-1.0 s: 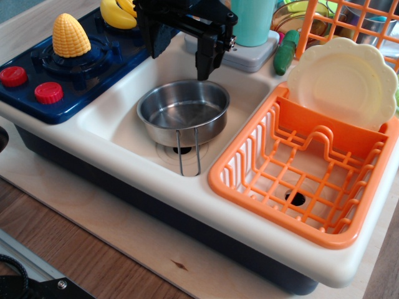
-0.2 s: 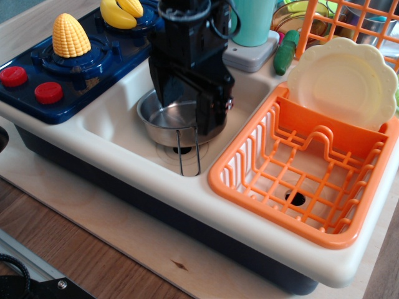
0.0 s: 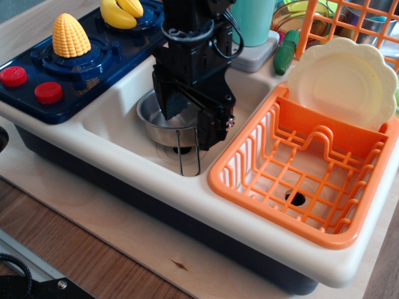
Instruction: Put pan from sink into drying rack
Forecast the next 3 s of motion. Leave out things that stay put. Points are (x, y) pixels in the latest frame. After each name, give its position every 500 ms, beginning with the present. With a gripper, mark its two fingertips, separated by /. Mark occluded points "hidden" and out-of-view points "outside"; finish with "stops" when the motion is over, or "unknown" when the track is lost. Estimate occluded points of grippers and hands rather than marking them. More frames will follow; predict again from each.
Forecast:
small steel pan with wire handle: (183, 115) (183, 115) (181, 114) (176, 88) (163, 60) (235, 81) (314, 109)
black robot gripper: (168, 120)/(204, 149) (176, 127)/(204, 153) (193, 135)/(199, 143) (190, 106)/(197, 113) (183, 77)/(190, 86) (267, 103)/(278, 114) (348, 137)/(363, 151)

